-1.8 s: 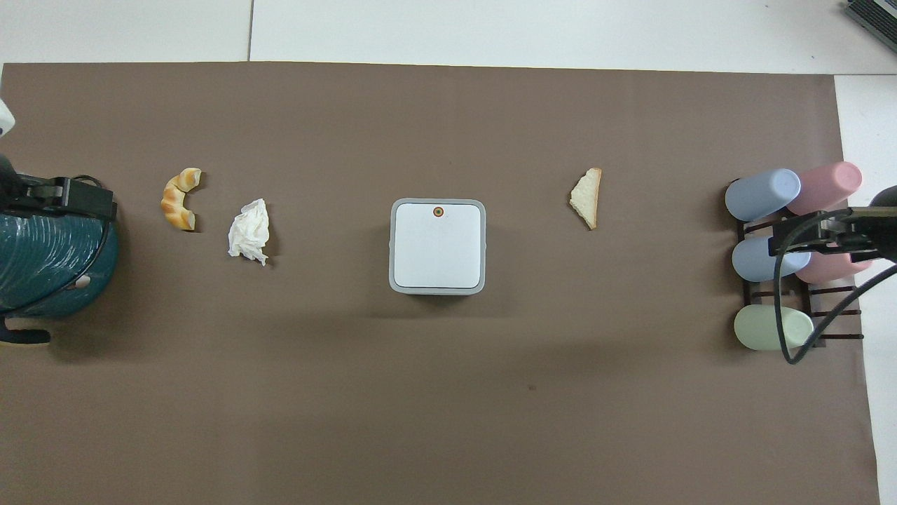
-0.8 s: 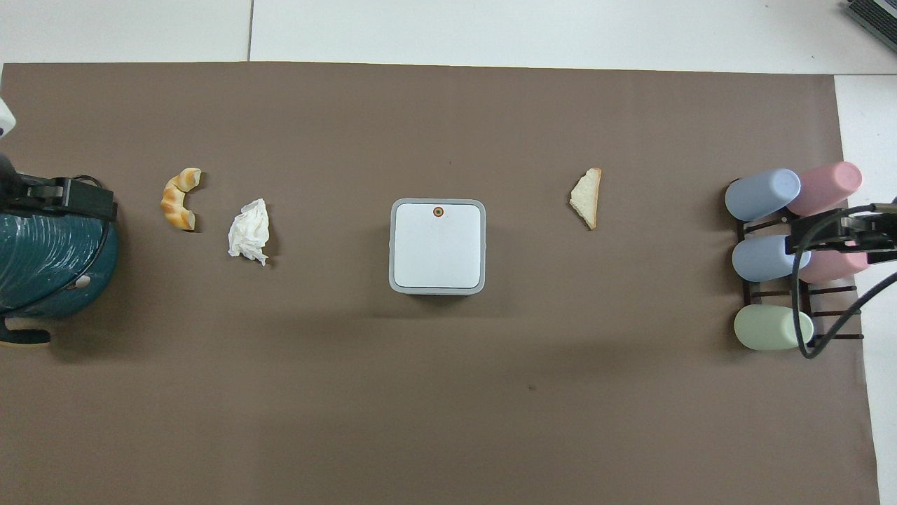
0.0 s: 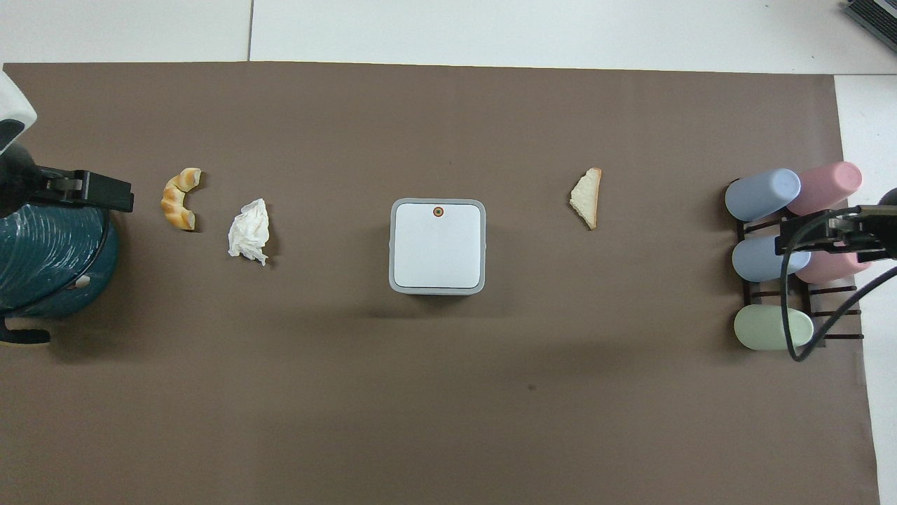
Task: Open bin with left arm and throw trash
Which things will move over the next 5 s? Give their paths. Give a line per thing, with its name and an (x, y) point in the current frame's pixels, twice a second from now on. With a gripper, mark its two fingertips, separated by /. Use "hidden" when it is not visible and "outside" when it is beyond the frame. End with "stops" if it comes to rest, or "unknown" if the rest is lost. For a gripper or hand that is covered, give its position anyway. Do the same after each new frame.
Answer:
robot's left gripper: (122, 200)/(41, 196) (124, 199)/(43, 195) (237, 193)/(160, 190) (373, 189)/(321, 194) (396, 185)/(385, 188) (430, 196)/(430, 196) (432, 187)/(431, 188) (435, 187)/(434, 187) (441, 193)/(440, 193) (441, 202)/(440, 202) (441, 202)/(440, 202)

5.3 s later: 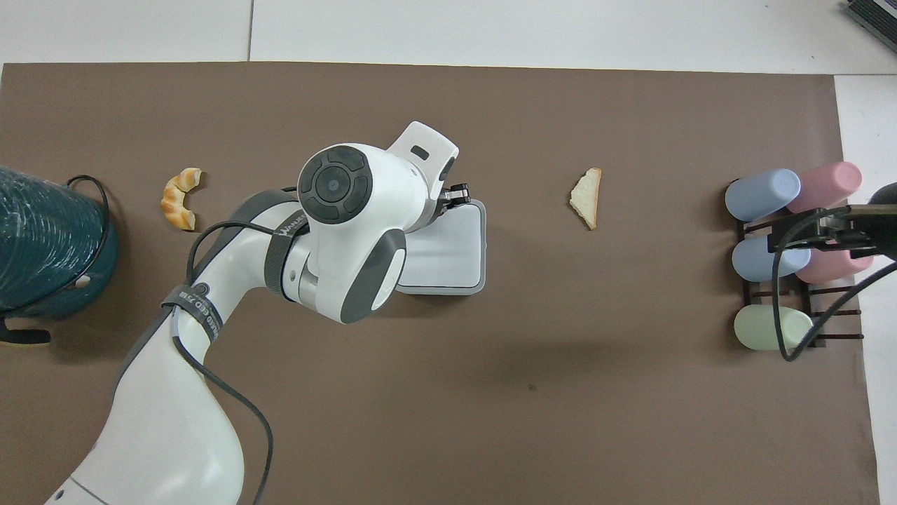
white bin lid: (437, 245) (437, 246) (437, 252) (437, 276) stops
white bread piece: (587, 198) (587, 198) (587, 198) (587, 198) (587, 198) (587, 198) (587, 198) (590, 199) (590, 199) (584, 199) (563, 201)
robot's left gripper: (441, 202)/(440, 202) (429, 205)/(428, 205) (397, 211)/(396, 211) (317, 189)/(316, 189) (143, 186)/(142, 186) (98, 209)/(97, 209) (88, 222)/(85, 223) (106, 221)/(61, 223) (119, 217)/(36, 219) stops
robot's right gripper: (850, 248)/(774, 243) (850, 248)/(774, 243) (837, 231)/(761, 228) (736, 193)/(669, 191) (652, 171)/(599, 163) (620, 186)/(575, 172) (615, 195)/(575, 181) (604, 194)/(582, 186) (597, 194)/(587, 190) (608, 188)/(602, 186) (554, 183)/(548, 181)

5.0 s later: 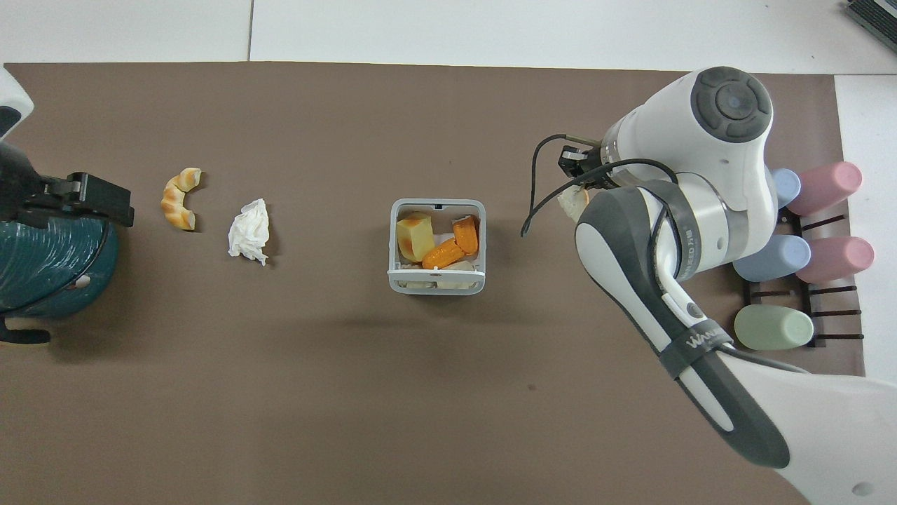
white bread piece: (575, 199) (457, 222) (429, 244) stops
crumpled white tissue: (249, 231) (249, 231) (249, 231) (249, 231) (249, 231) (249, 231) (250, 231) (251, 229) (253, 205) (352, 204) (426, 228)
robot's left gripper: (124, 217)/(42, 219) (124, 217)/(43, 220) (129, 210)/(50, 213) (169, 204)/(98, 205) (211, 192)/(152, 193) (238, 201)/(184, 203) (275, 221)/(228, 223) (261, 225)/(244, 226) (253, 202)/(250, 203) (350, 196)/(348, 197) (426, 219)/(423, 220)
robot's right gripper: (565, 183)/(558, 180) (461, 198)/(455, 195) (443, 227)/(437, 223) (449, 233)/(434, 224) (465, 242)/(420, 215) (477, 224)/(429, 199) (565, 171)/(511, 157) (663, 155)/(601, 149) (756, 167)/(685, 160) (855, 210)/(778, 200) (865, 228)/(787, 217)

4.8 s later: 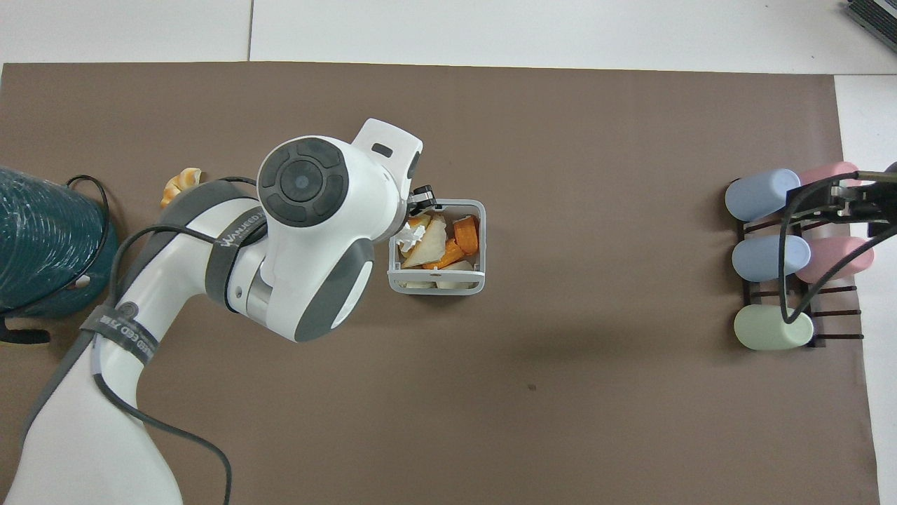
crumpled white tissue: (411, 222) (446, 238) stops
curved golden bread piece: (179, 199) (179, 199) (179, 199) (179, 199) (179, 199) (179, 199) (180, 199) (190, 191) (216, 164) (314, 176) (415, 220)
robot's left gripper: (402, 212)/(400, 213) (438, 227)/(435, 228) (448, 229)/(420, 242) (407, 185)/(354, 209) (225, 148)/(167, 153) (196, 161)/(142, 158) (201, 186)/(152, 183) (196, 191)/(176, 190) (200, 161)/(195, 161) (307, 174)/(303, 175) (407, 217)/(403, 219)
robot's right gripper: (869, 226)/(790, 215) (863, 230)/(785, 220) (856, 240)/(778, 230) (845, 246)/(769, 236) stops

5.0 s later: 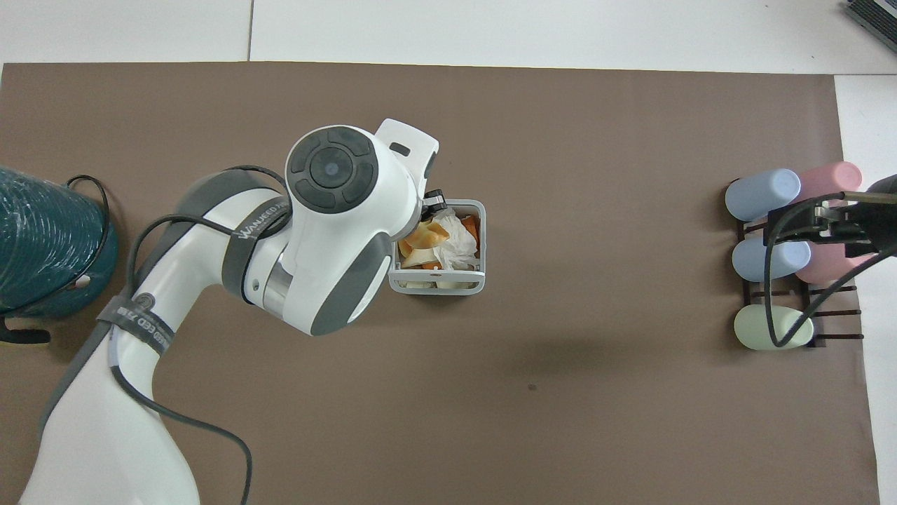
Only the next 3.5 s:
curved golden bread piece: (421, 223) (438, 246) (431, 247) stops
robot's left gripper: (411, 219)/(407, 221) (428, 247)/(421, 249) (436, 214)/(386, 234) (334, 182)/(278, 203) (182, 175)/(117, 189) (178, 188)/(106, 199) (173, 197)/(93, 207) (165, 199)/(85, 204)

